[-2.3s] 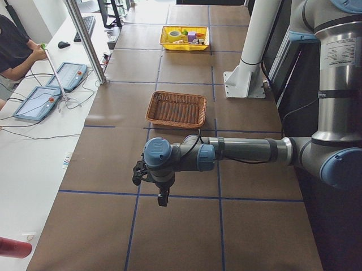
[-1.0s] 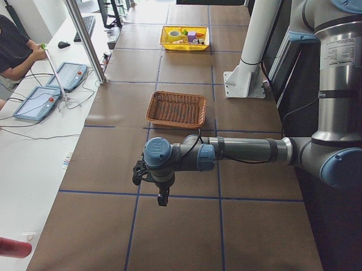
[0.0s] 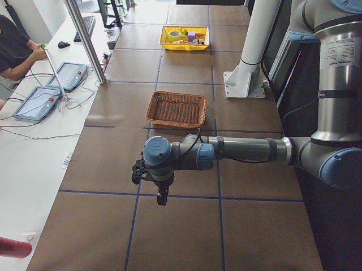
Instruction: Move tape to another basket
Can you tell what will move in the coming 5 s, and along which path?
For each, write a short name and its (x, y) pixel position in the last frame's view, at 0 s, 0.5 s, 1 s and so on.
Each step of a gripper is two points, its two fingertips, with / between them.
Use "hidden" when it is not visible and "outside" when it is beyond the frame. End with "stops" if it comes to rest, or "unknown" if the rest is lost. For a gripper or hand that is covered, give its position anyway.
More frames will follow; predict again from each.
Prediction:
robot's left gripper: (165, 201)/(169, 180) (165, 200)/(169, 180) (165, 201)/(169, 181) (165, 201)/(169, 181) (165, 201)/(169, 180) (165, 201)/(169, 180) (165, 201)/(169, 181) (165, 201)/(169, 180) (165, 201)/(168, 180) (164, 200)/(168, 179) (159, 194)/(163, 174)
robot's right gripper: (182, 5)/(182, 1) (178, 3)/outside (174, 12)/(173, 8) (172, 22)/(172, 18) (172, 31)/(173, 26) (174, 34)/(174, 29) (175, 37)/(175, 32) (176, 38)/(176, 33) (175, 36)/(175, 35) (171, 27)/(171, 26) (165, 28)/(166, 27)

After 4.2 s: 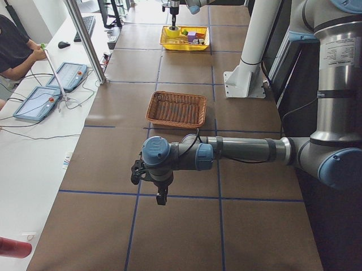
yellow tape roll: (173, 32) (171, 34) (168, 37) (169, 39) (173, 39) (183, 39) (191, 40) (198, 42) (204, 44) stops
robot's left gripper: (164, 200)/(168, 180) (163, 198)/(167, 178) (155, 183)/(158, 163) (154, 143)/(154, 126) (158, 106)/(155, 90) (171, 81)/(166, 66) (183, 59)/(177, 48) (193, 49)/(185, 38) (198, 48)/(190, 37) stops
robot's right gripper: (173, 32)/(173, 31) (168, 24)/(168, 24) (166, 35)/(167, 35) (170, 44)/(171, 44) (175, 44)/(176, 46) (185, 45)/(186, 47) (194, 46)/(195, 48) (203, 49)/(204, 51) (206, 50)/(206, 52) stops

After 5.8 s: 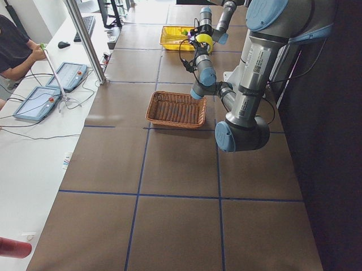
yellow tape roll: (204, 44) (202, 44) (199, 46) (192, 53) (186, 61) (180, 69) (177, 80) (175, 89) (175, 96) (174, 104) (174, 111)
robot's left gripper: (198, 44)/(193, 37) (196, 41)/(195, 39) (198, 41)/(196, 39) (196, 45)/(195, 42) (184, 54)/(183, 51) (178, 66)/(177, 63) (175, 73)/(175, 70) (173, 84)/(173, 82) (173, 99)/(173, 97) (176, 105)/(176, 102) (176, 106)/(176, 95)
robot's right gripper: (205, 50)/(207, 54) (205, 46)/(208, 56) (205, 46)/(208, 55) (204, 45)/(207, 55) (190, 43)/(191, 52) (170, 44)/(170, 47) (161, 43)/(161, 40) (159, 29)/(158, 24) (162, 14)/(160, 9) (166, 10)/(165, 6) (174, 8)/(172, 4)

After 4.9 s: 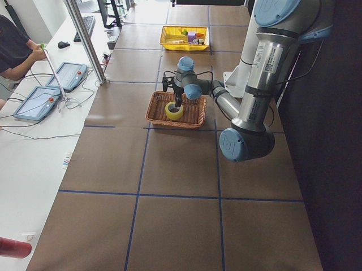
robot's left gripper: (176, 107)/(176, 96) (173, 105)/(174, 93) (164, 123)/(167, 109) (152, 172)/(159, 155) (154, 198)/(161, 178) (156, 195)/(162, 175) (160, 207)/(165, 187) stops
robot's right gripper: (173, 9)/(171, 4) (181, 7)/(179, 3) stops

